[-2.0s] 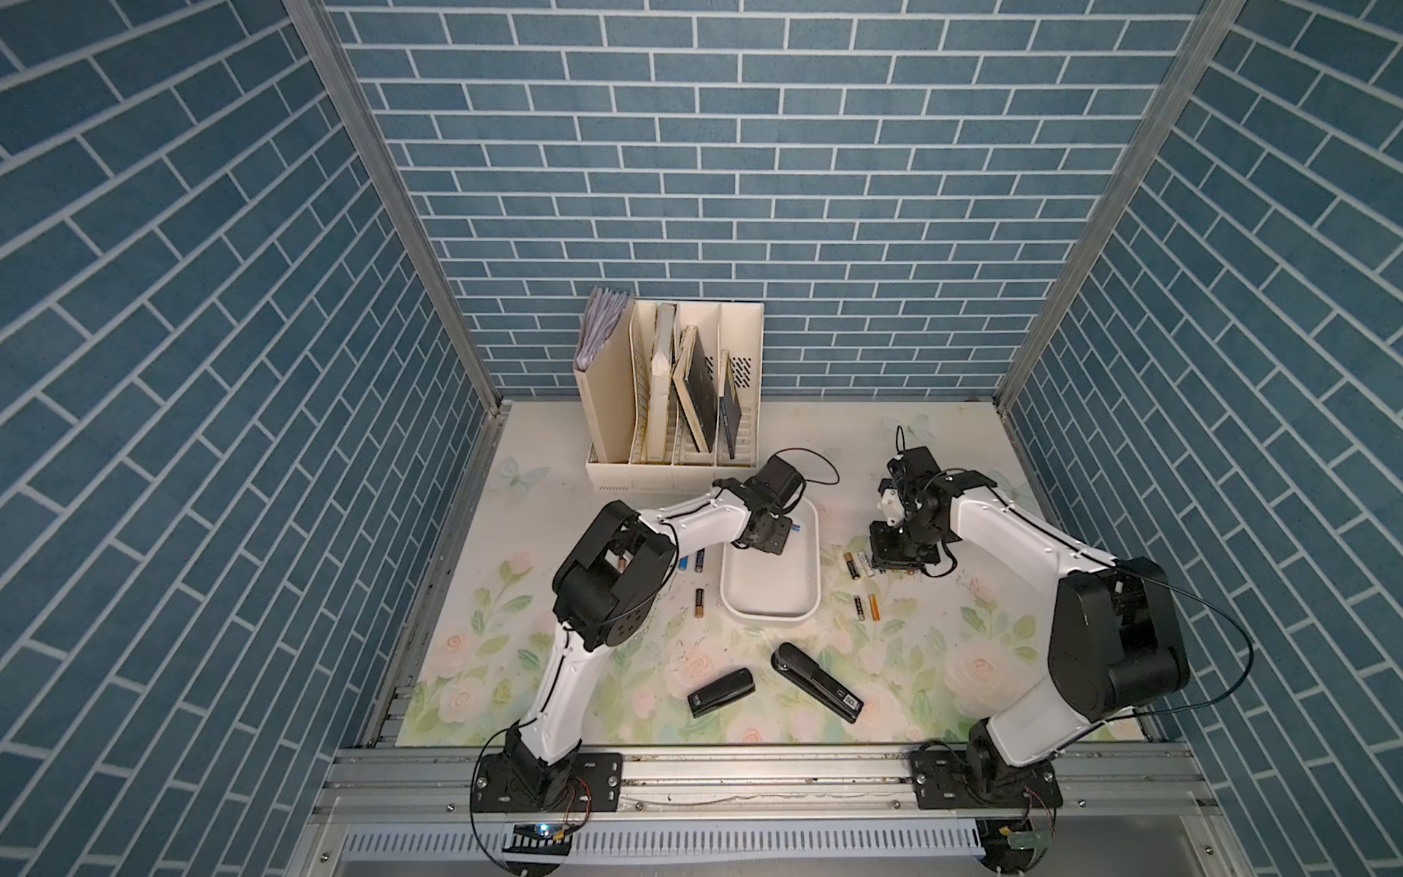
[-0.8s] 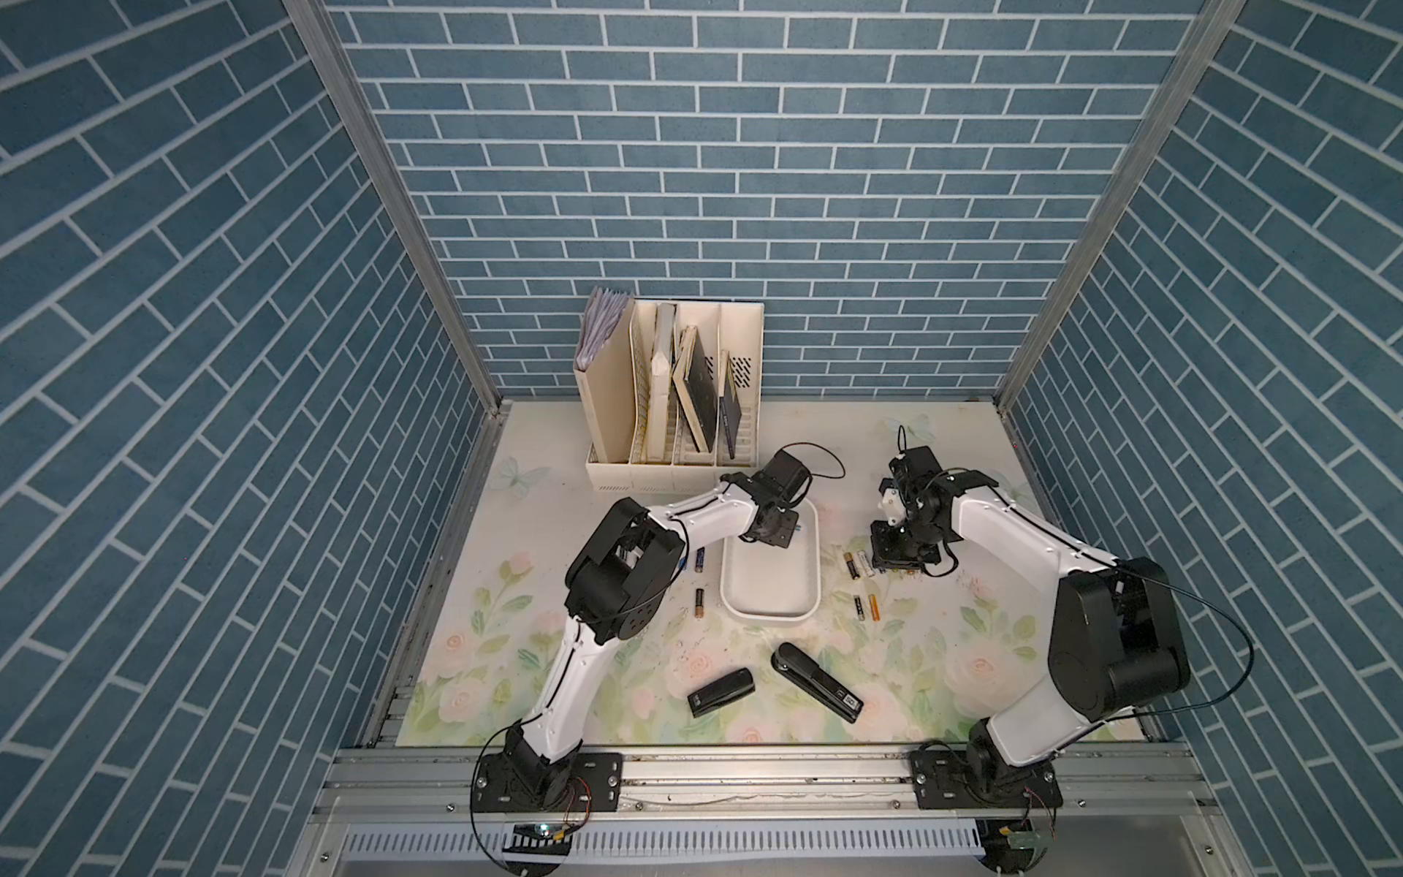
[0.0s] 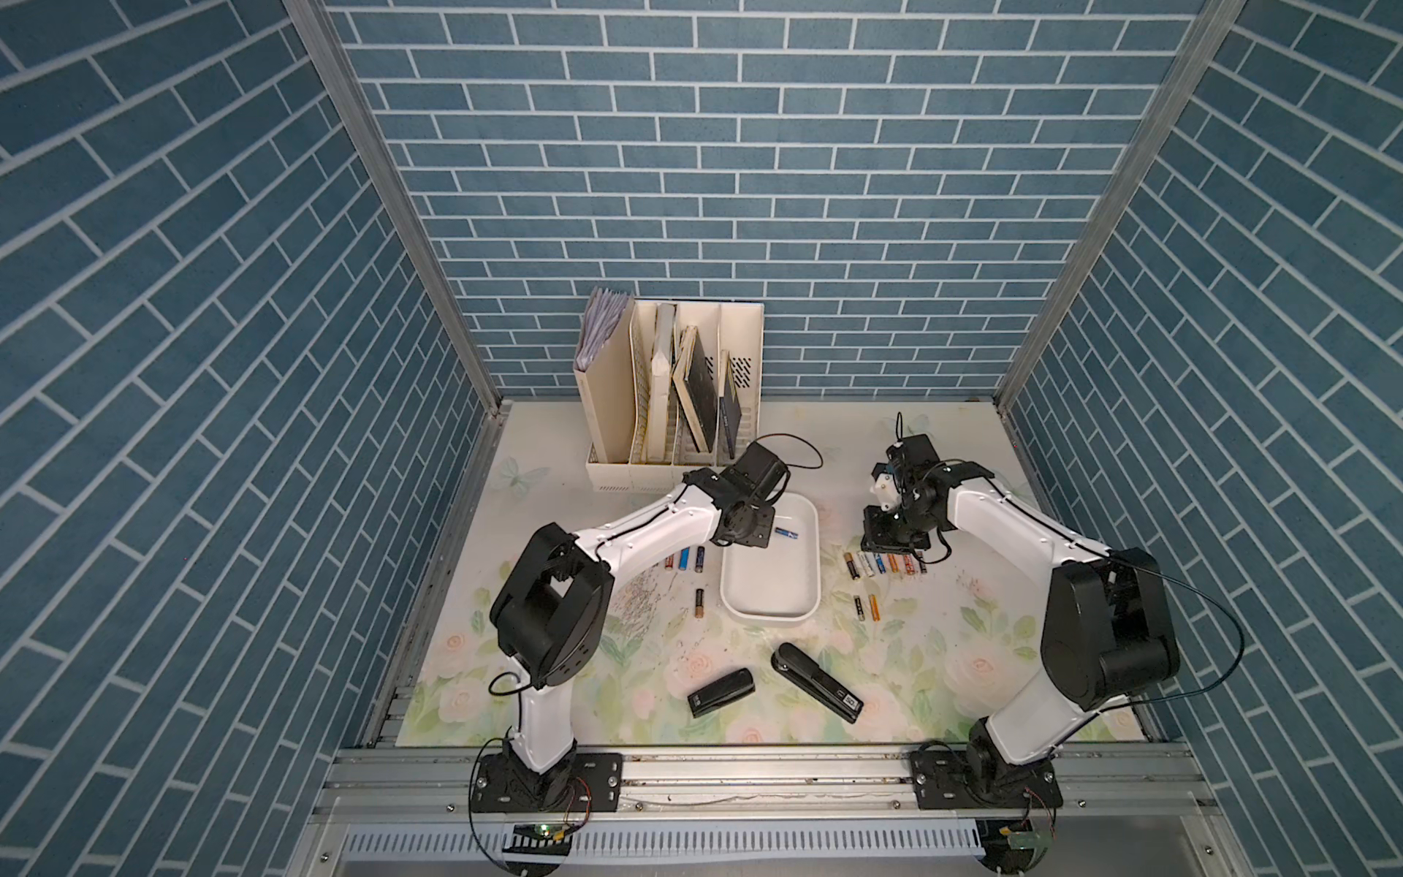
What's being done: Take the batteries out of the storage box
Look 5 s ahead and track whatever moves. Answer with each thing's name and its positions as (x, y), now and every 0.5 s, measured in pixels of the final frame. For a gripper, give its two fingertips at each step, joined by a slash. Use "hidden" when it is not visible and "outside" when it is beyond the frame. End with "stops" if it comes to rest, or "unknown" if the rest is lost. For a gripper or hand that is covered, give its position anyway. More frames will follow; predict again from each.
robot's left gripper: (745, 528)/(750, 529) (694, 551)/(700, 552) (678, 588)/(683, 589) (682, 596)/(687, 596) (679, 601)/(688, 601) (678, 601)/(691, 601) (679, 602)/(687, 602) (676, 603)/(689, 603) (674, 601)/(689, 600) (674, 585)/(690, 585) (664, 538)/(683, 536)
robot's right gripper: (863, 547)/(873, 548) (859, 541)/(868, 541) (859, 540)/(868, 541) (859, 541)/(869, 542) (859, 542)/(868, 542) (859, 542)/(868, 542) (859, 542)/(868, 542) (859, 542)/(868, 542) (859, 542)/(868, 542) (857, 530)/(866, 530) (803, 496)/(812, 493)

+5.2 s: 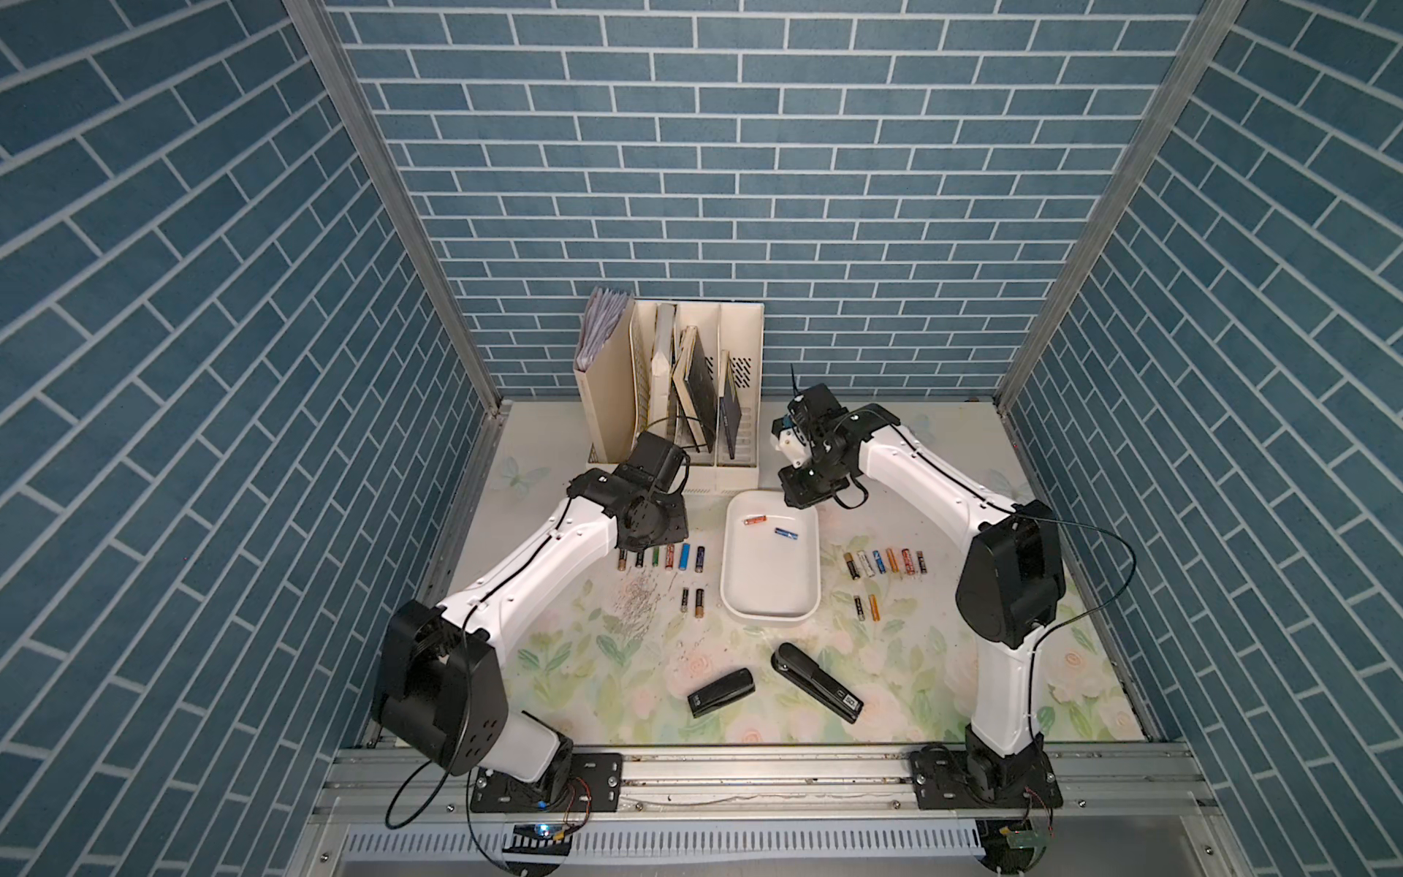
blue battery: (787, 533) (787, 533) (787, 533) (787, 533) hidden hidden hidden (870, 555) (879, 572) (890, 597) (890, 604)
robot's left gripper: (658, 532)/(677, 529) (661, 540)/(681, 537) (667, 546)/(687, 543) (667, 550)/(687, 547) (668, 554)/(688, 551) (670, 555)/(689, 553) (675, 552)/(694, 550) stops
robot's right gripper: (788, 501)/(797, 498) (783, 503)/(792, 498) (781, 518)/(791, 512) (777, 533)/(787, 527) (781, 538)/(786, 535) (778, 541)/(782, 539) (780, 521)/(784, 519) (833, 530)/(837, 529) (880, 584)/(885, 583) (886, 595)/(890, 595) (887, 605)/(892, 605)

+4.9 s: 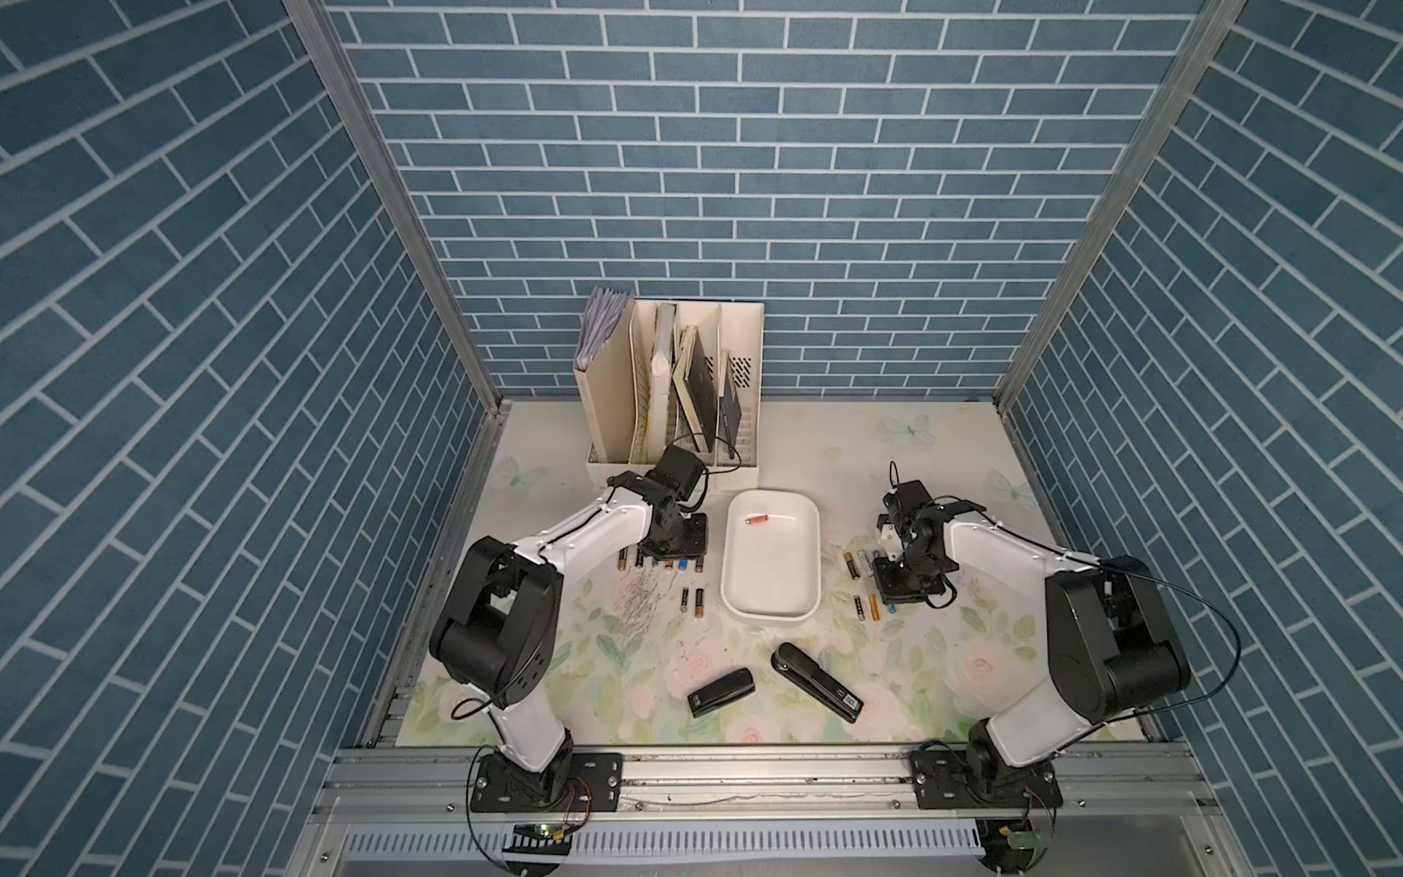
robot's left gripper: (683, 552)/(701, 552) (683, 554)/(701, 553) (681, 556)/(700, 556) (680, 557)/(699, 556) (683, 504)/(704, 504) (728, 487)/(749, 492) (747, 503)/(769, 511) (752, 509)/(773, 517) (754, 512)/(772, 520) stops
robot's right gripper: (886, 601)/(891, 600) (886, 607)/(892, 607) (885, 608)/(893, 608) (884, 605)/(893, 605) (877, 560)/(887, 560) (879, 553)/(889, 553) (882, 551)/(893, 551) stops

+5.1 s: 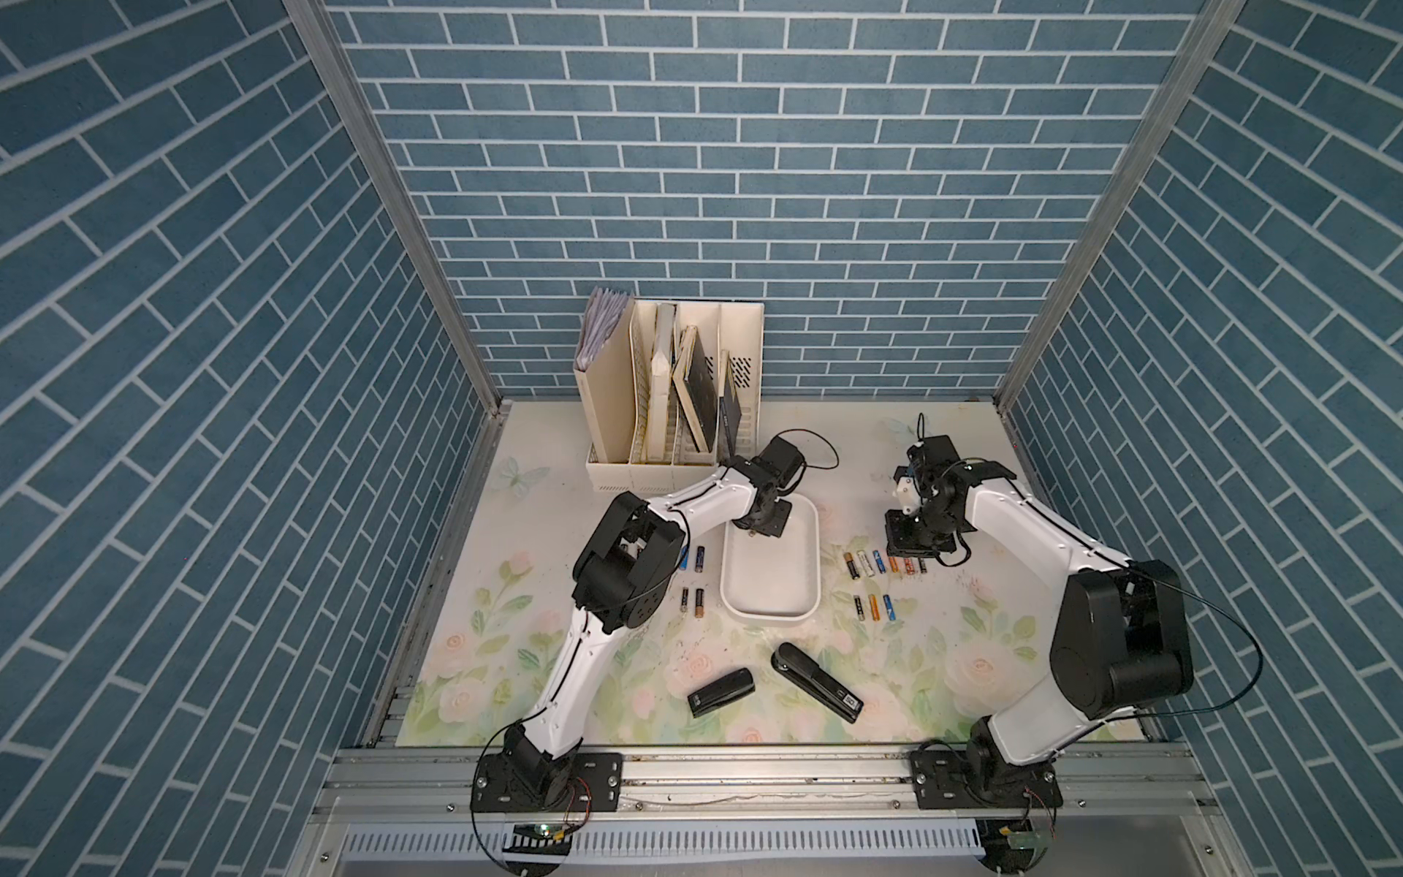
robot's left gripper: (759, 520)/(767, 524) (758, 524)/(765, 526) (751, 522)/(766, 526) (751, 531)/(763, 535) (754, 532)/(762, 534) (755, 534)/(762, 536) (754, 523)/(761, 524) (699, 525)/(707, 525) (664, 595)/(672, 595) stops

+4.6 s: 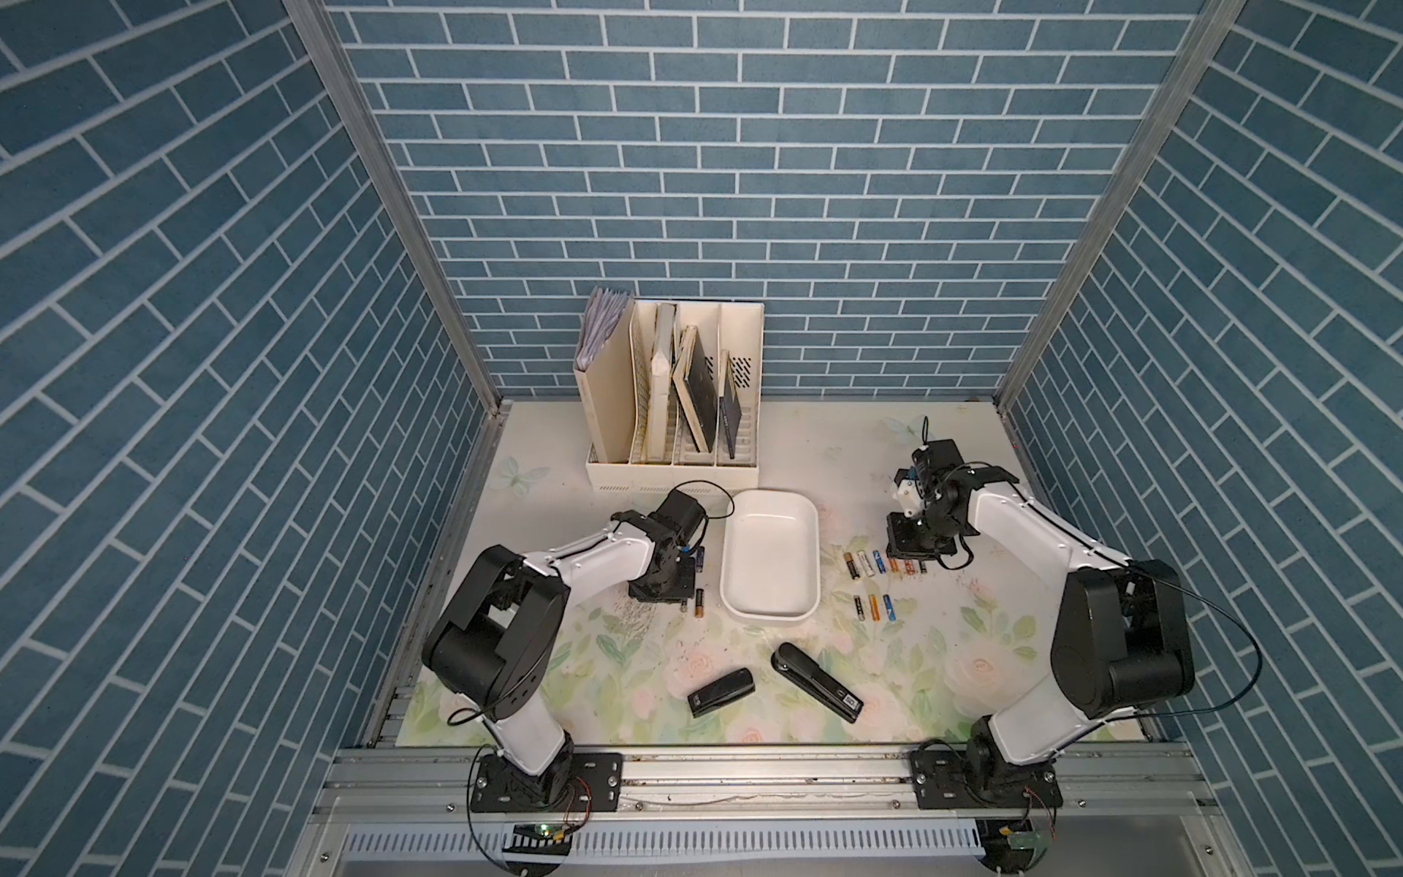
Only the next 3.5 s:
robot's left gripper: (667, 595)/(675, 595) (667, 596)/(676, 596) (667, 599)/(675, 599) (661, 600)/(676, 600) (625, 544)/(680, 541) (528, 548)/(584, 533) (534, 517)/(590, 506) (528, 525)/(583, 513)
robot's right gripper: (889, 554)/(899, 554) (890, 554)/(900, 555) (890, 555)/(899, 555) (890, 555)/(900, 555) (882, 544)/(909, 545) (906, 523)/(961, 527) (922, 525)/(979, 530) (937, 517)/(993, 525)

